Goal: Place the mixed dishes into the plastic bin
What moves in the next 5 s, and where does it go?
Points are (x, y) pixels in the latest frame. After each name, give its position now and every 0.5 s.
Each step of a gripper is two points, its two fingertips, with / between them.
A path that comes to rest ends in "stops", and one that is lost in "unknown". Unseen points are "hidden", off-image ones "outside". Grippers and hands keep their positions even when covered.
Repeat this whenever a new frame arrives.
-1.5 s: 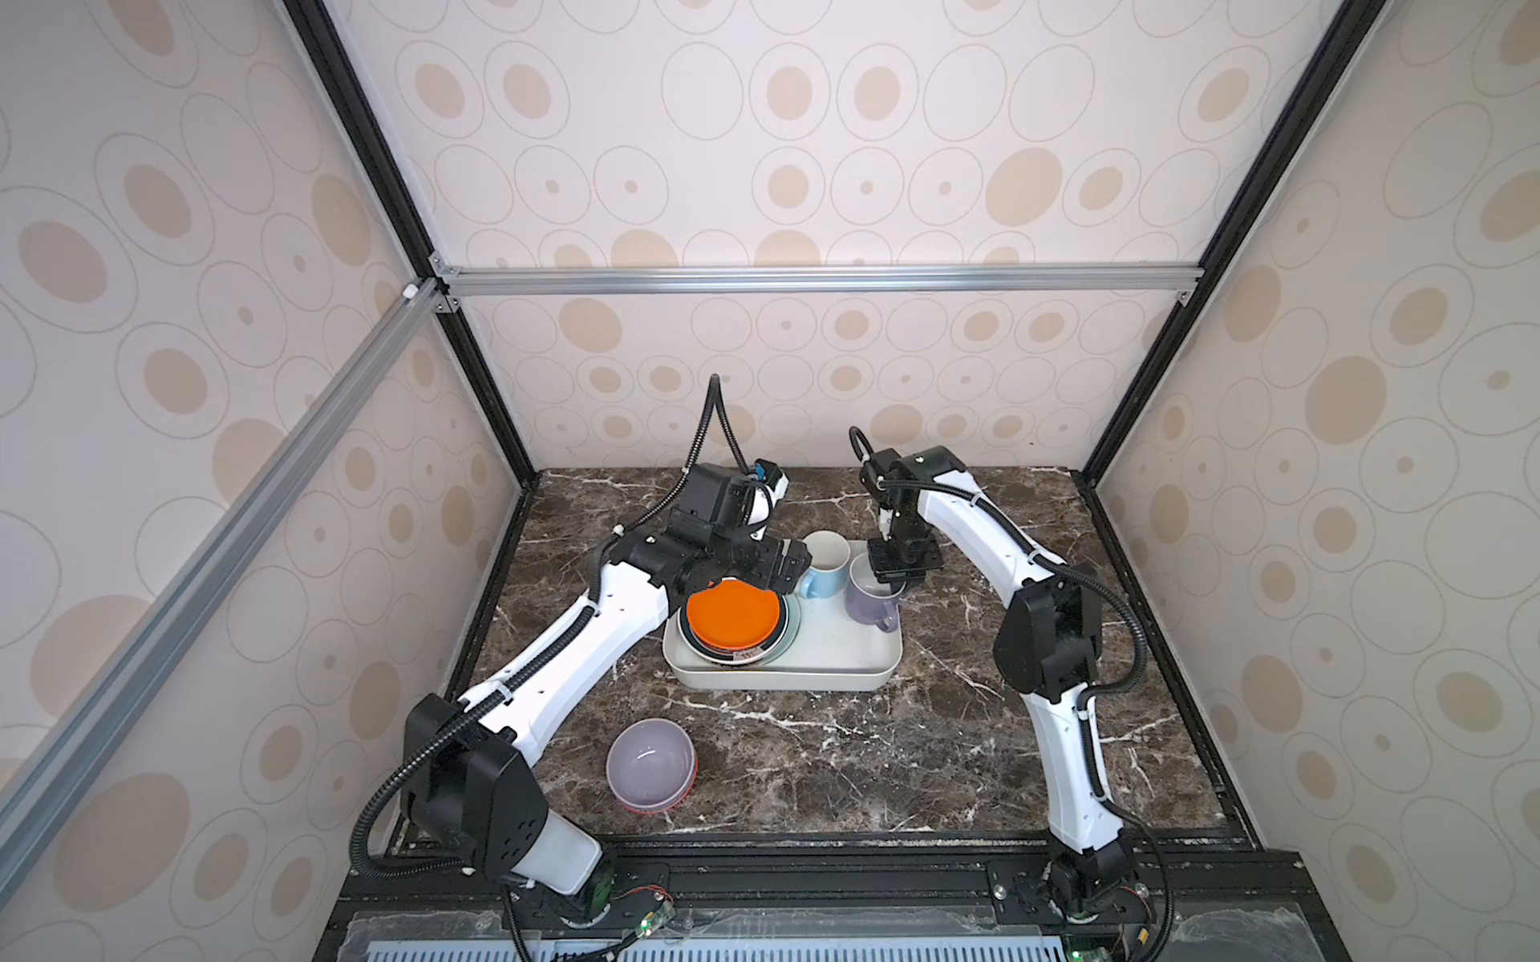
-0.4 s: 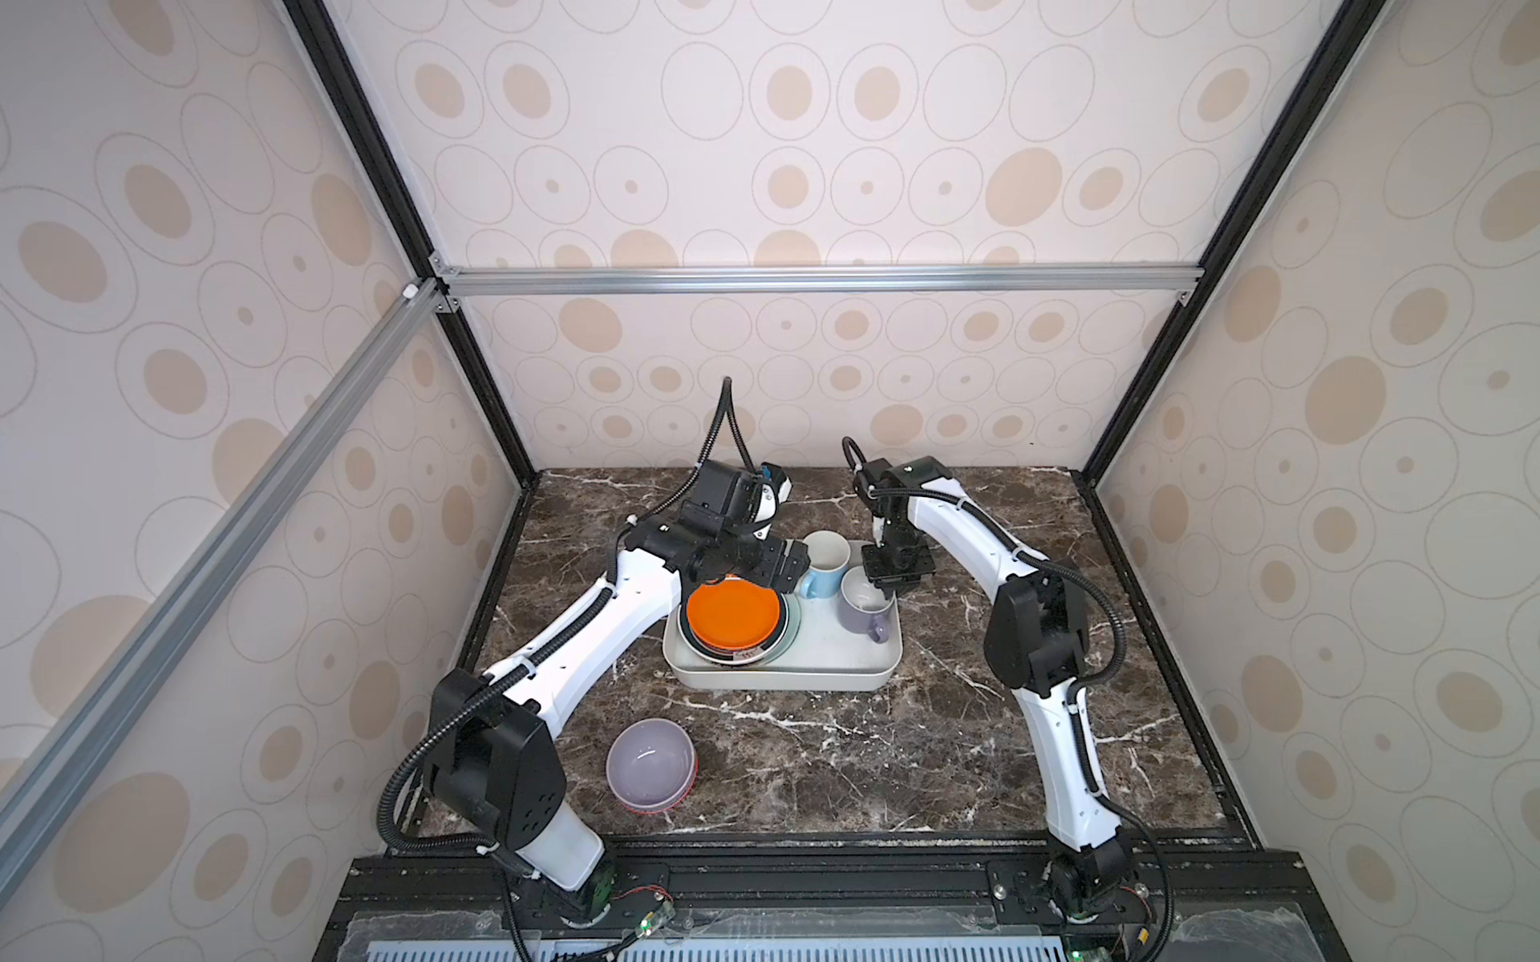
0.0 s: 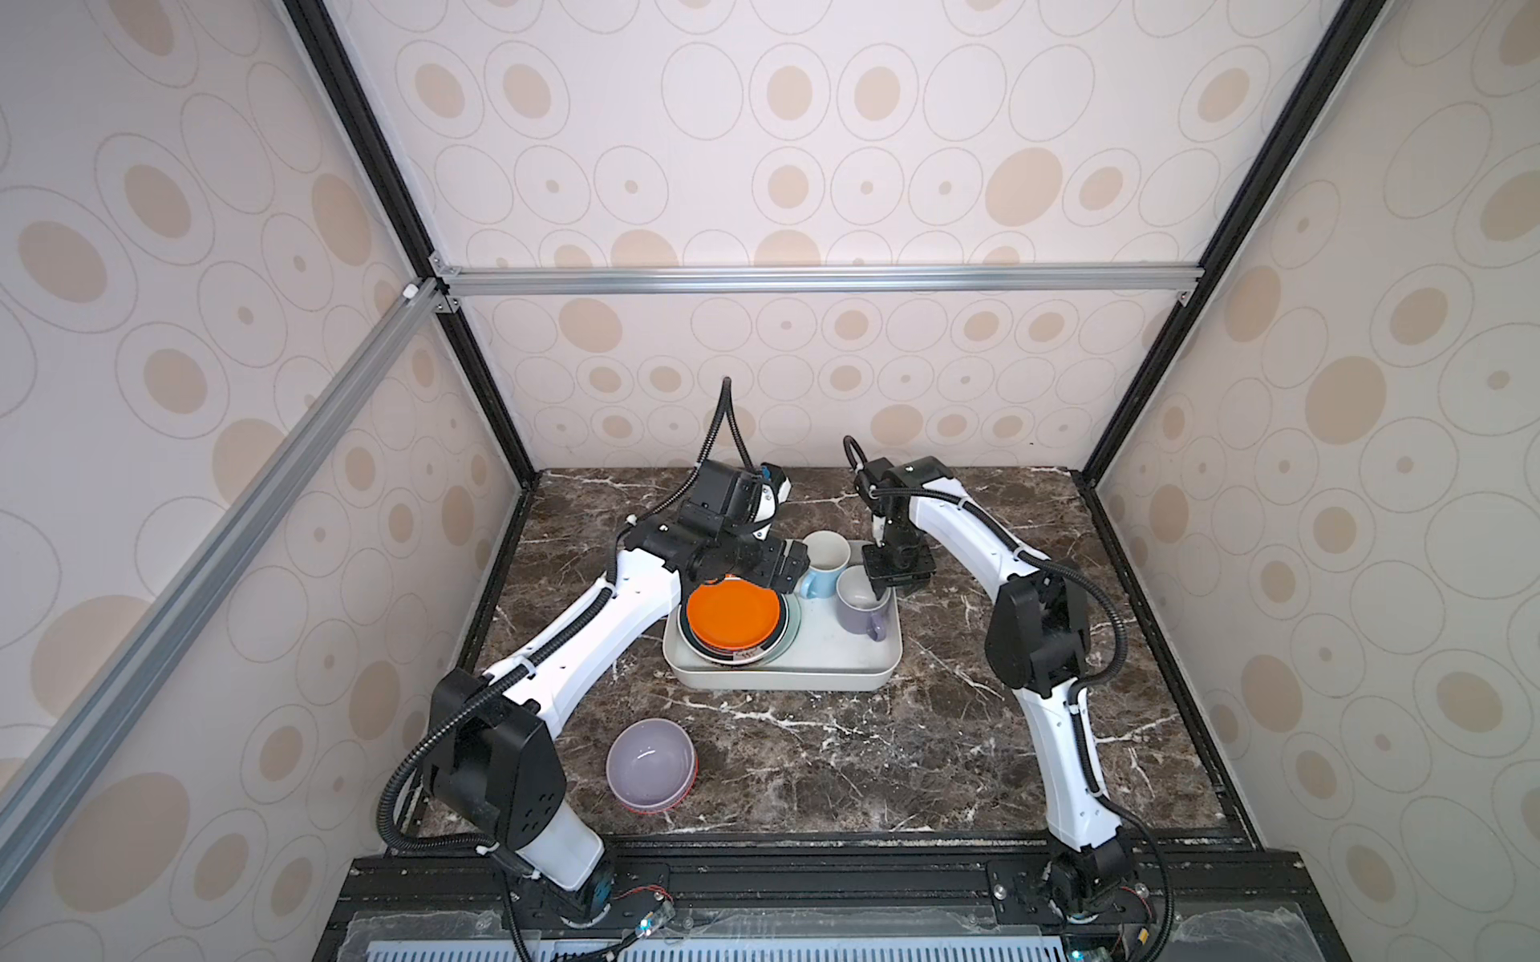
purple bowl: (650, 762) (650, 762) (650, 762) (650, 762) (650, 762) (674, 753) (714, 737) (754, 721) (769, 714) stops
red patterned bowl: (654, 770) (654, 770) (654, 770) (654, 770) (654, 770) (678, 760) (716, 745) (755, 730) (770, 724) stops
left gripper: (792, 592)/(808, 553) (739, 641)/(746, 602) (685, 690)/(684, 651) (664, 746)/(654, 707) (669, 746)/(661, 712) (688, 738)/(684, 709) (715, 725)/(717, 701) (742, 712)/(750, 693) (749, 699)/(758, 679) (730, 682)/(729, 646) (717, 666)/(710, 623)
right gripper: (873, 594)/(910, 594) (828, 626)/(847, 608) (783, 658)/(785, 622) (782, 683)/(775, 640) (798, 686)/(790, 641) (813, 690)/(807, 644) (828, 694)/(823, 647) (843, 698)/(840, 650) (827, 701)/(828, 664) (802, 699)/(809, 695) (790, 691)/(801, 699)

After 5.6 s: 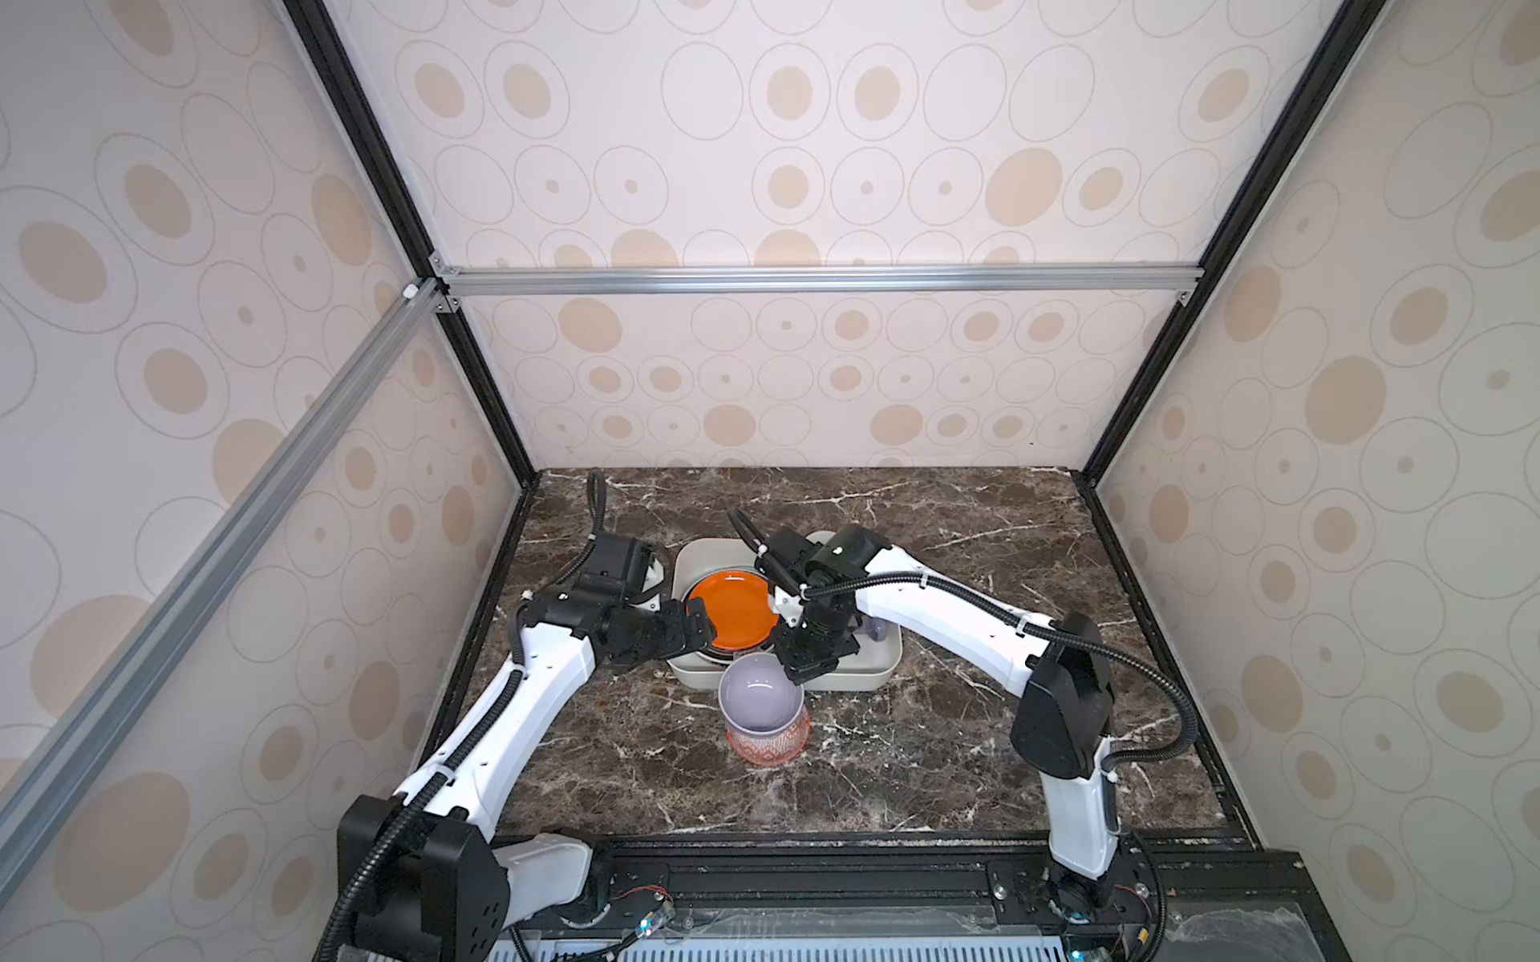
purple bowl: (760, 695) (794, 640) (821, 623) (829, 634) (830, 640) (830, 640) (830, 640) (830, 640) hidden hidden (830, 640)
red patterned bowl: (768, 724) (768, 724) (768, 724) (768, 724) (768, 724) (768, 724) (768, 724) (768, 724) (768, 724) (768, 729) (773, 692)
left gripper: (710, 645)/(703, 604) (715, 611)/(707, 568) (720, 598)/(713, 556) (725, 594)/(717, 553) (726, 592)/(716, 551) (723, 600)/(715, 557) (712, 629)/(705, 586) (701, 664)/(693, 619) (693, 685)/(686, 637) (695, 681)/(688, 633) (706, 635)/(698, 589)
right gripper: (787, 673)/(799, 681) (825, 623)/(837, 630) (851, 608)/(863, 615) (858, 618)/(870, 625) (858, 629)/(872, 634) (857, 638)/(875, 639) (827, 670)/(847, 671) (795, 709)/(814, 716) (790, 725)/(808, 735) (787, 723)/(801, 730) (797, 677)/(810, 684)

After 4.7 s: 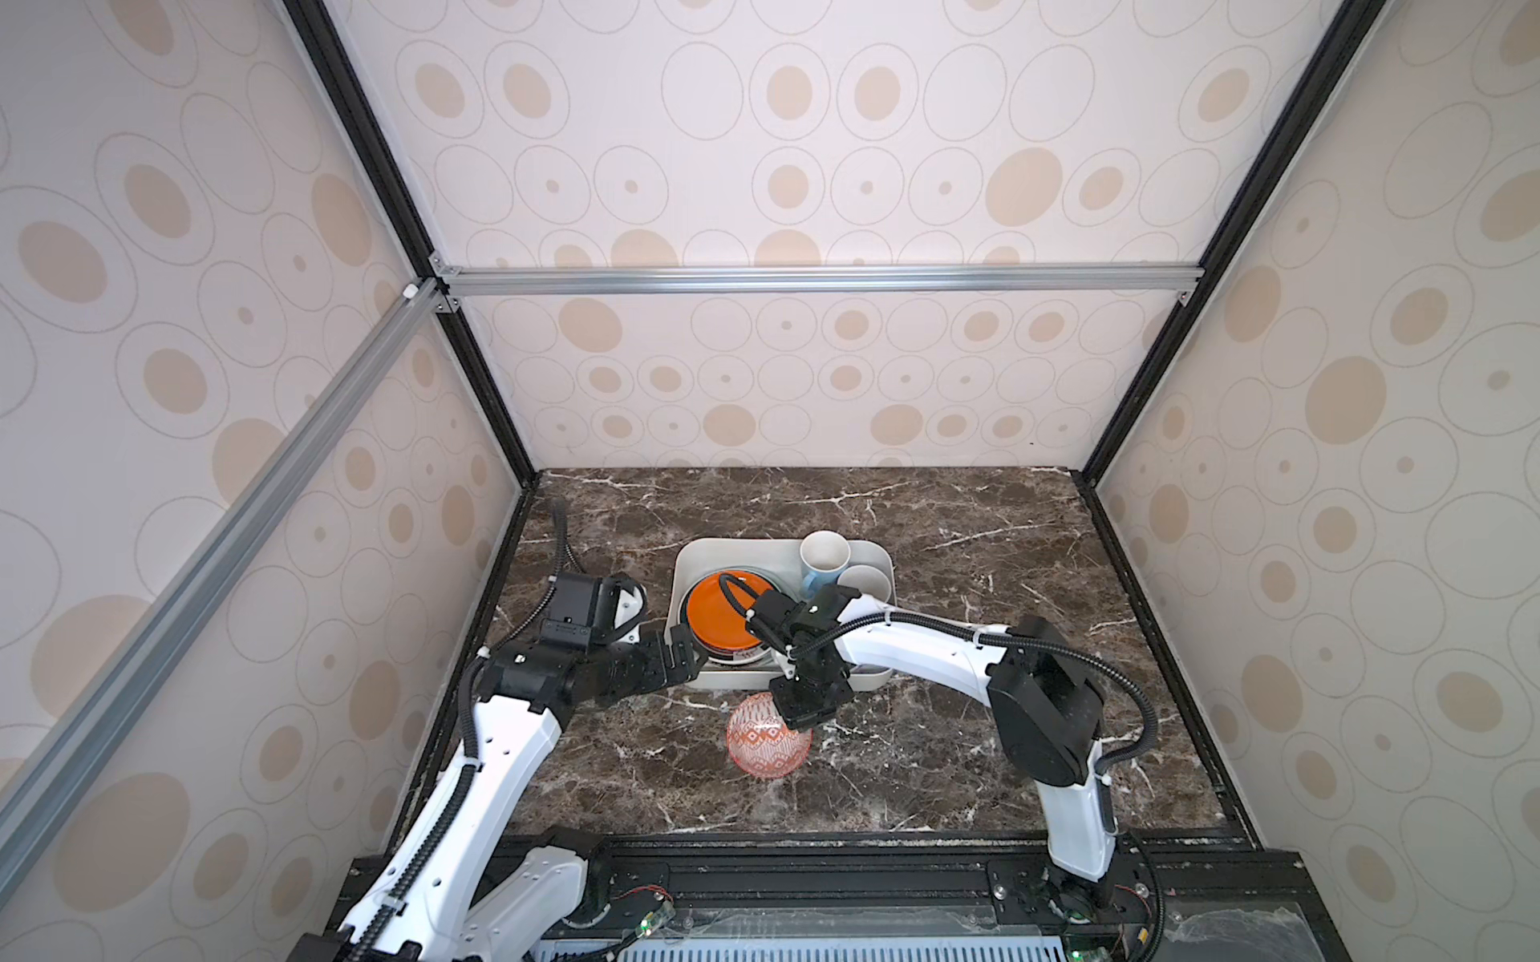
red patterned bowl: (768, 734) (777, 664) (804, 646) (830, 628) stops
left gripper: (698, 676)/(691, 628) (712, 608)/(703, 563) (746, 576)/(738, 533) (780, 544)/(772, 503) (780, 546)/(772, 505) stops
right gripper: (787, 719)/(801, 726) (804, 649)/(816, 657) (831, 634)/(843, 641) (859, 618)/(871, 625) (858, 626)/(870, 632) stops

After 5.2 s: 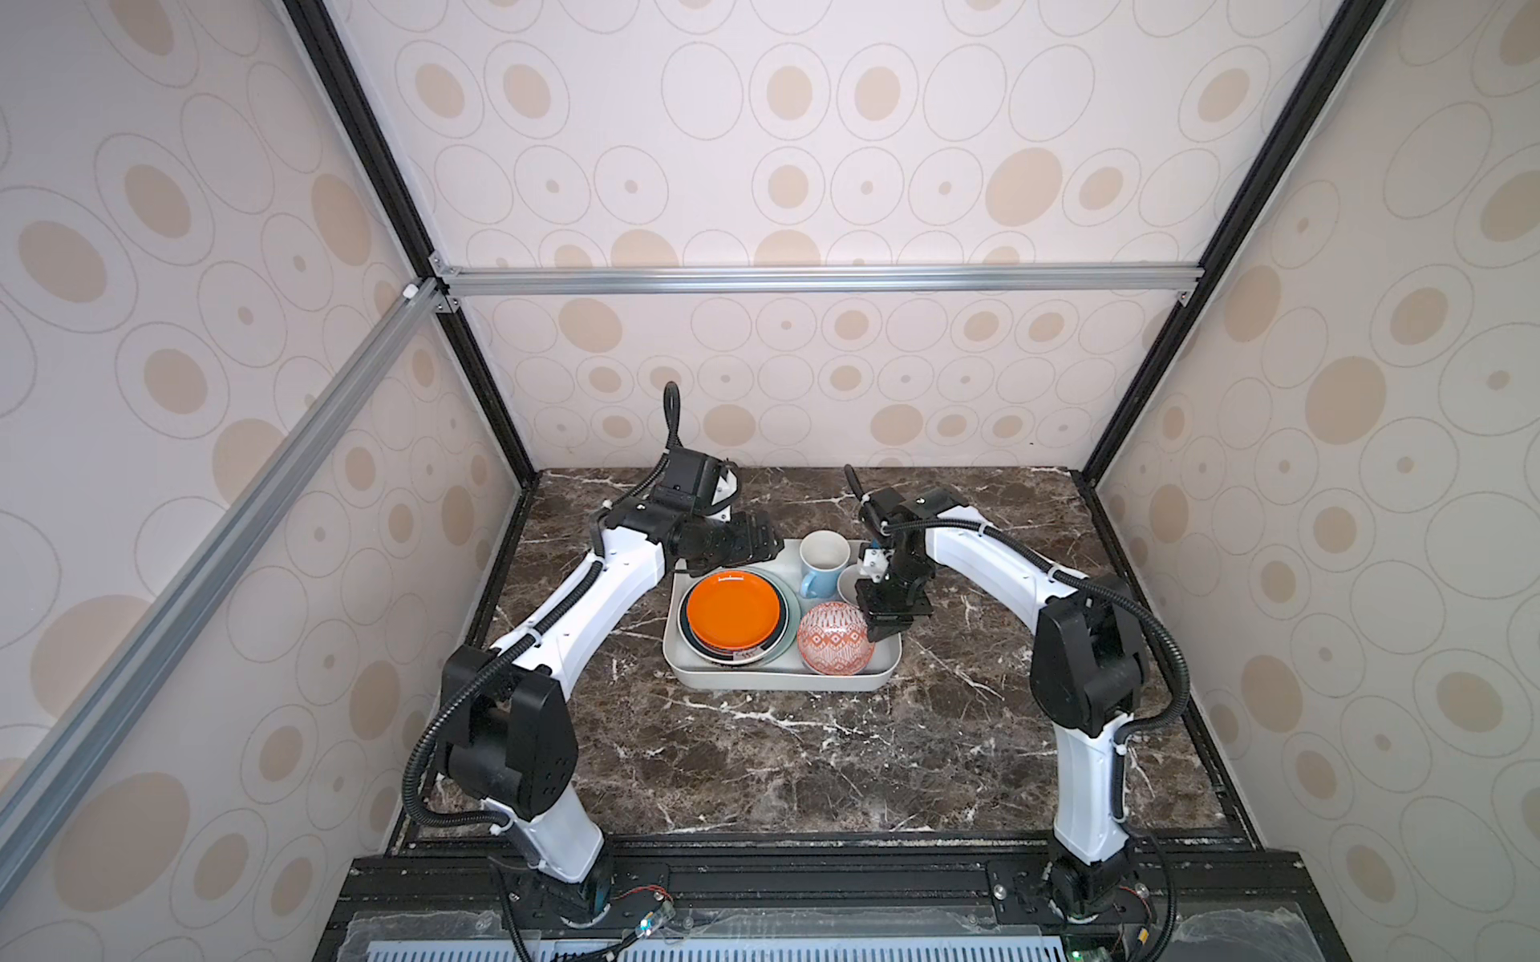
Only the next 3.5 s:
left gripper: (777, 556)/(770, 515) (772, 560)/(765, 519) (671, 604)/(671, 560) (643, 644)/(639, 602) (647, 663)/(646, 622) (656, 657)/(653, 619) stops
right gripper: (869, 630)/(881, 635) (859, 625)/(895, 625) (953, 606)/(960, 560) (999, 658)/(1006, 614) (1000, 663)/(1008, 625) (980, 649)/(984, 613) (968, 646)/(970, 609) (970, 642)/(972, 606)

